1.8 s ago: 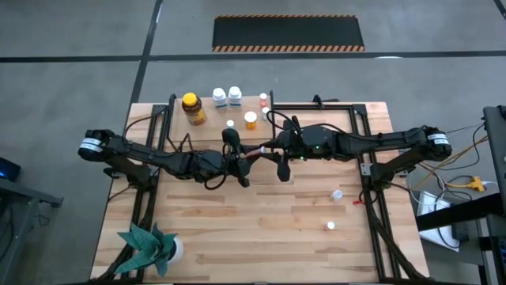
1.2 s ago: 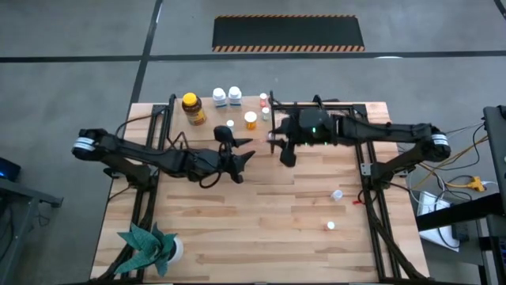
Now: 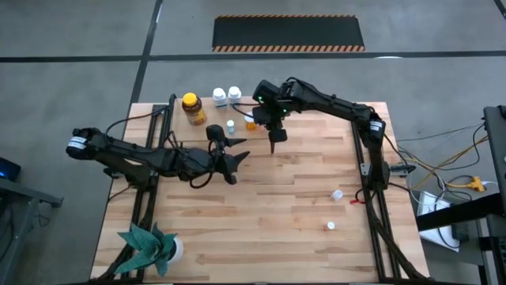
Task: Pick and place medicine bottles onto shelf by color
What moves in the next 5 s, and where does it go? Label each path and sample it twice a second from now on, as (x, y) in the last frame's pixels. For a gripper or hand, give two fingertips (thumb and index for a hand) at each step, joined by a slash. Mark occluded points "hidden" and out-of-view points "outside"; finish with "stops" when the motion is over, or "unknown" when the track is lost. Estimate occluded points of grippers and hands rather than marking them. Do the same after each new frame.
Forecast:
robot's left gripper: (246, 140)/(249, 150) (246, 139)/(249, 150) (253, 155)/(254, 167) (269, 184)/(269, 196) (293, 206)/(293, 219) (318, 217)/(319, 232) (328, 220)/(330, 234) (327, 218)/(328, 231) (330, 219)/(331, 231) stops
robot's right gripper: (265, 126)/(264, 120) (264, 126)/(262, 116) (276, 147)/(275, 138) (308, 199)/(306, 189) (309, 221)/(305, 210) (336, 219)/(329, 209) (340, 217)/(335, 208) (337, 214)/(333, 206) stops

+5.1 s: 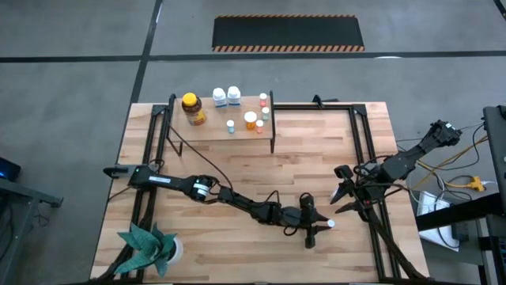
small pink vial with white cap: (330, 224) (330, 224) (293, 199) (232, 149) (207, 127) stops
robot's left gripper: (330, 222)/(331, 227) (331, 220)/(331, 225) (294, 194)/(295, 199) (220, 133)/(224, 136) (204, 122)/(208, 123) (205, 123)/(209, 124) (203, 122)/(210, 124) (202, 122)/(211, 125) (200, 124)/(209, 128) (207, 125)/(214, 132) (211, 131)/(217, 139)
robot's right gripper: (336, 212)/(332, 205) (337, 211)/(333, 204) (338, 211)/(334, 204) (338, 210)/(334, 204) (338, 209)/(335, 205) (337, 210)/(334, 205) (337, 210)/(334, 205) (324, 191)/(323, 187) (333, 188)/(335, 184) (337, 196)/(347, 189) (334, 199)/(343, 192)

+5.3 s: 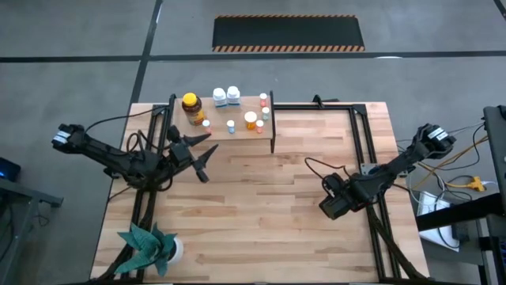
robot's right gripper: (331, 200)/(339, 193) (330, 199)/(334, 195) (292, 173)/(294, 166) (255, 105)/(256, 98) (251, 97)/(252, 91) (251, 101)/(251, 95) (250, 103)/(251, 93) (250, 100)/(252, 89) (255, 105)/(256, 94) (253, 110)/(254, 99) (255, 112)/(256, 102)

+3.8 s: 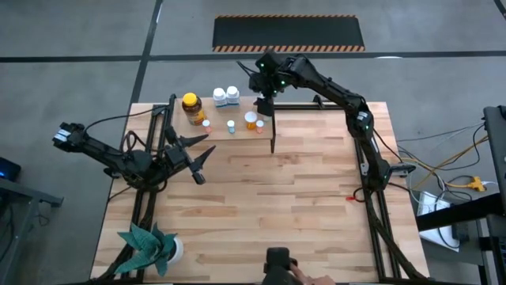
small green vial with white cap: (266, 114) (268, 115) (270, 117) (273, 118) (273, 118) (273, 118) (274, 119) (273, 121) stops
human hand: (299, 279)/(290, 265) (296, 281)/(288, 267) (293, 282)/(286, 269) (290, 283)/(285, 271) (290, 283)/(286, 272) (291, 283)/(289, 272) (293, 282)/(290, 271) (291, 283)/(289, 276) outside outside outside
robot's left gripper: (209, 136)/(215, 145) (209, 136)/(215, 145) (209, 136)/(215, 145) (209, 136)/(215, 146) (209, 136)/(215, 146) (209, 136)/(215, 146) (209, 136)/(215, 146) (209, 136)/(215, 146) (210, 137)/(216, 147) (234, 160)/(238, 171) (244, 166)/(250, 184)
robot's right gripper: (255, 103)/(256, 92) (254, 109)/(254, 98) (255, 110)/(255, 100) (255, 115)/(256, 105) (253, 112)/(253, 105) (256, 111)/(256, 102) (258, 115)/(258, 104) (257, 112)/(258, 107) (252, 101)/(252, 95) (251, 143)/(249, 135) (273, 166)/(272, 158)

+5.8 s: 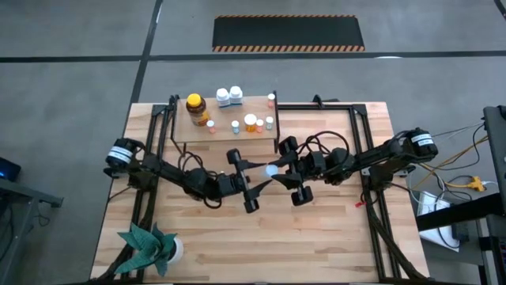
small pink vial with white cap: (211, 127) (211, 127) (211, 127) (217, 122) (220, 119) stops
white medicine bottle: (270, 171) (242, 154) (213, 137) (208, 141) (205, 144) hidden hidden (218, 170) (233, 183) (240, 188) (244, 189)
robot's left gripper: (266, 164)/(271, 179) (264, 166)/(267, 173) (211, 136)/(214, 142) (201, 131)/(203, 136) (192, 138)/(195, 142) (191, 133)/(195, 138) (193, 133)/(197, 138) (203, 159)/(206, 164) (227, 184)/(229, 190) (236, 184)/(236, 192) (237, 184)/(237, 193)
robot's right gripper: (273, 172)/(271, 164) (275, 176)/(270, 157) (291, 161)/(291, 142) (284, 168)/(284, 149) (283, 168)/(283, 151) (283, 168)/(283, 151) (283, 168)/(283, 151) (280, 180)/(279, 164) (252, 194)/(250, 176) (241, 195)/(240, 179) (241, 193)/(240, 186)

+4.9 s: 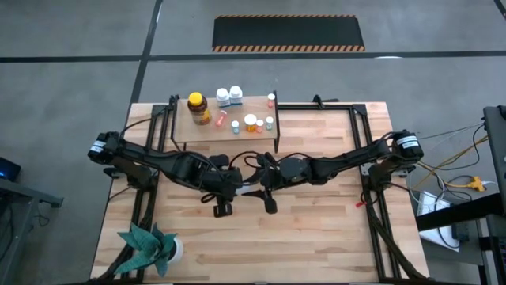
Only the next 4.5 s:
white medicine bottle: (244, 189) (266, 184) (281, 181) (282, 181) (283, 181) hidden hidden hidden hidden hidden
robot's left gripper: (236, 185)/(237, 192) (246, 178)/(246, 191) (272, 173)/(274, 187) (277, 173)/(277, 189) (277, 177)/(278, 185) (220, 144)/(222, 151) (192, 125)/(196, 129) (186, 124)/(194, 131) (193, 118)/(202, 124) (221, 121)/(228, 127)
robot's right gripper: (241, 194)/(240, 185) (265, 190)/(264, 183) (281, 185)/(279, 178) (280, 185)/(279, 178) (281, 185)/(279, 177) (285, 176)/(284, 158) stops

